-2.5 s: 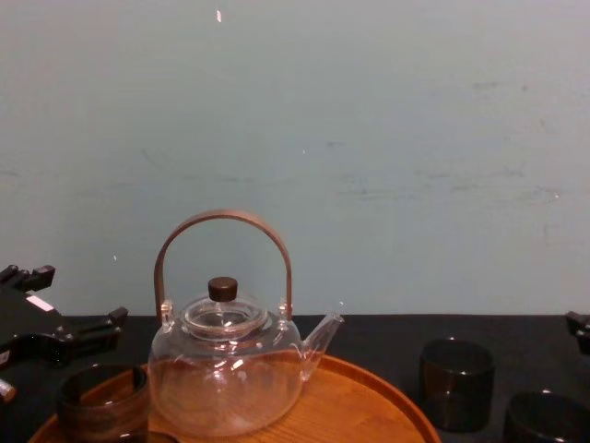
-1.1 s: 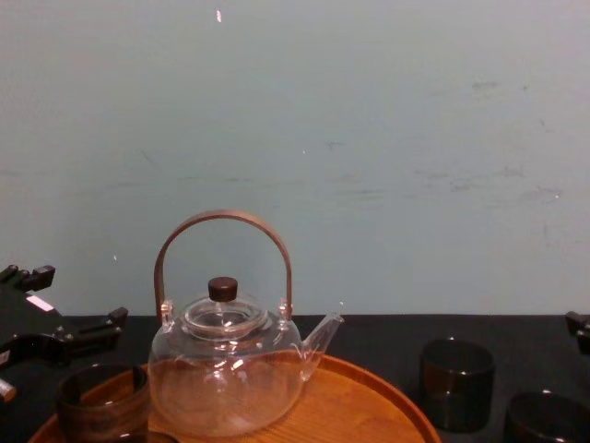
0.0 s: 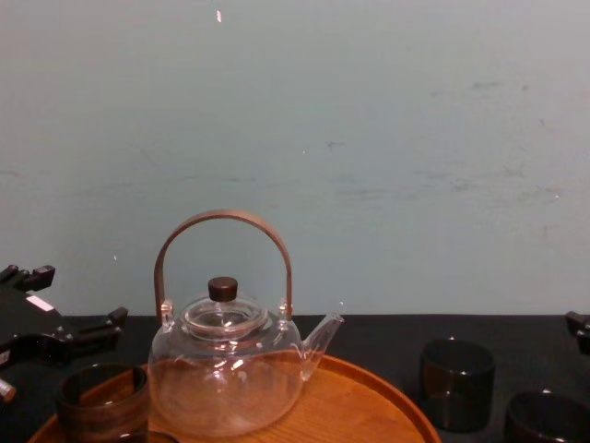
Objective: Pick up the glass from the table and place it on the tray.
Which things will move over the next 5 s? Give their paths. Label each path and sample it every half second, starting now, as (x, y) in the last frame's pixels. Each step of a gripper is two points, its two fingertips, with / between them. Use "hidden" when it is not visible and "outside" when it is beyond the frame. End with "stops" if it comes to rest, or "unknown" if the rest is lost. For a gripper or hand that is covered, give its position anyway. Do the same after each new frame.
right gripper: (570, 321)/(588, 282) (583, 314)/(588, 276) outside outside outside (568, 439)/(588, 393) (544, 438)/(588, 392) (528, 440)/(587, 398) (518, 441)/(578, 404) (509, 441)/(567, 406) (507, 441)/(565, 413)

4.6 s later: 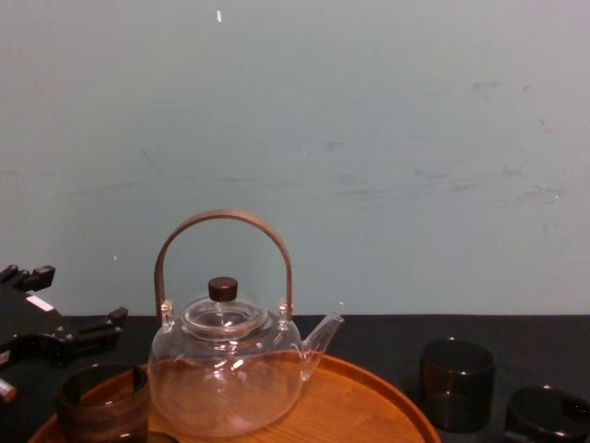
dark smoked glass cup: (549, 421) (550, 419) (550, 419) (551, 416) (507, 417) (432, 421) (358, 425) (325, 430) (310, 433) (305, 435) hidden
right gripper: (507, 441)/(565, 407) (507, 441)/(565, 415) (507, 441)/(564, 416) (508, 441)/(563, 411) (465, 440)/(518, 412) (391, 441)/(445, 418) (317, 441)/(371, 424) (285, 441)/(340, 435) (270, 441)/(325, 441) (263, 441)/(318, 441) (253, 441)/(322, 440)

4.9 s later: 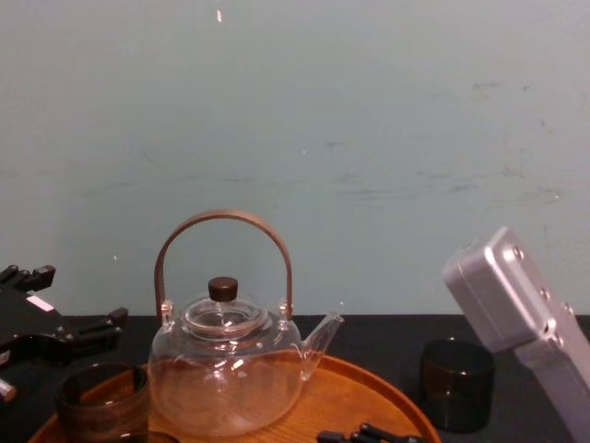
right gripper: (253, 441)/(321, 441) (255, 441)/(324, 434) (280, 426)/(348, 349) (382, 393)/(434, 329) (484, 359)/(521, 309) (558, 335)/(585, 297) (519, 350)/(562, 313) (483, 362)/(539, 327) (462, 363)/(517, 329) (441, 364)/(494, 330) (432, 373)/(484, 339)

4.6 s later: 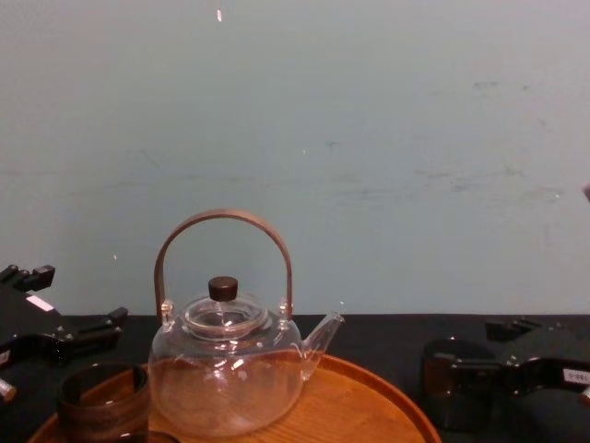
dark smoked glass cup: (457, 384) (457, 384) (456, 384) (455, 384) (454, 384) (454, 383) (455, 370) (456, 347) (458, 325) (426, 339) (390, 362)
right gripper: (437, 365)/(490, 330) (431, 375)/(482, 341) (426, 384)/(477, 350) (429, 387)/(476, 356) (431, 386)/(475, 356) (431, 385)/(475, 355) (432, 372)/(477, 340) (434, 350)/(480, 315) (436, 328)/(483, 291) (405, 343)/(450, 304) (369, 367)/(413, 325)

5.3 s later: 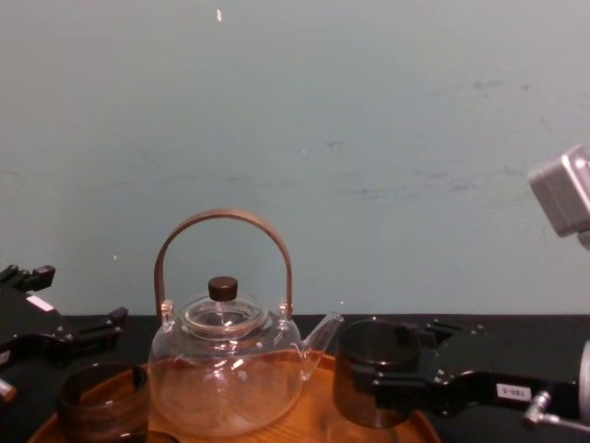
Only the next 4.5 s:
dark smoked glass cup: (376, 373) (363, 384) (362, 395) (362, 394) (355, 406) stops
right gripper: (356, 378)/(399, 335) (342, 389)/(385, 345) (340, 402)/(383, 358) (341, 401)/(384, 357) (340, 403)/(387, 354) (360, 350)/(409, 306) (416, 307)/(467, 267) (516, 295)/(563, 257) (547, 301)/(588, 264) (545, 302)/(588, 264)

